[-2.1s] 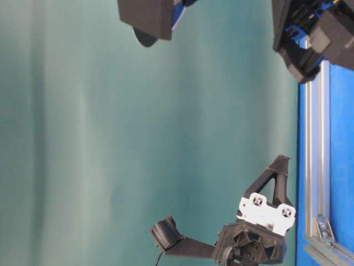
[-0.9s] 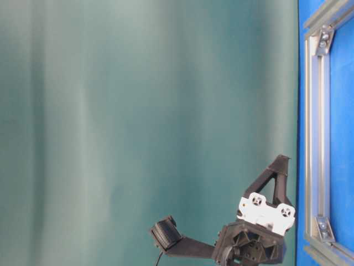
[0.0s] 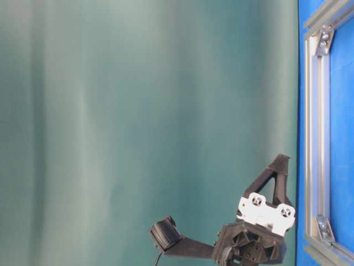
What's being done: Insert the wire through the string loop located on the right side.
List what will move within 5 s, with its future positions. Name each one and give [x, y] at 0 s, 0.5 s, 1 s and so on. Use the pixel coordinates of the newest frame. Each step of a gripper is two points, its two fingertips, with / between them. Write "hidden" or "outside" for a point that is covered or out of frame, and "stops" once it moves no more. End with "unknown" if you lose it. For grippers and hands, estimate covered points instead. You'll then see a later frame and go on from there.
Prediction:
left gripper: [285, 156]/[284, 155] [285, 155]/[284, 155] [286, 155]/[285, 155] [286, 155]/[285, 155] [286, 155]/[285, 155] [286, 155]/[285, 155] [286, 155]/[285, 155] [286, 155]/[285, 155] [286, 155]/[285, 155] [289, 154]/[287, 153] [320, 155]/[317, 155]

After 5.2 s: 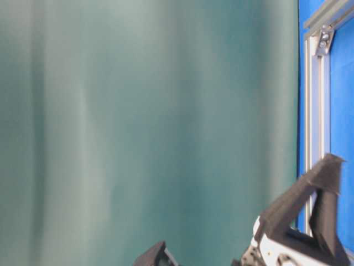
left gripper: [337, 157]/[334, 156] [340, 143]/[336, 142] [344, 106]/[340, 105] [348, 53]/[344, 52] [352, 0]/[348, 0] outside outside outside outside outside outside

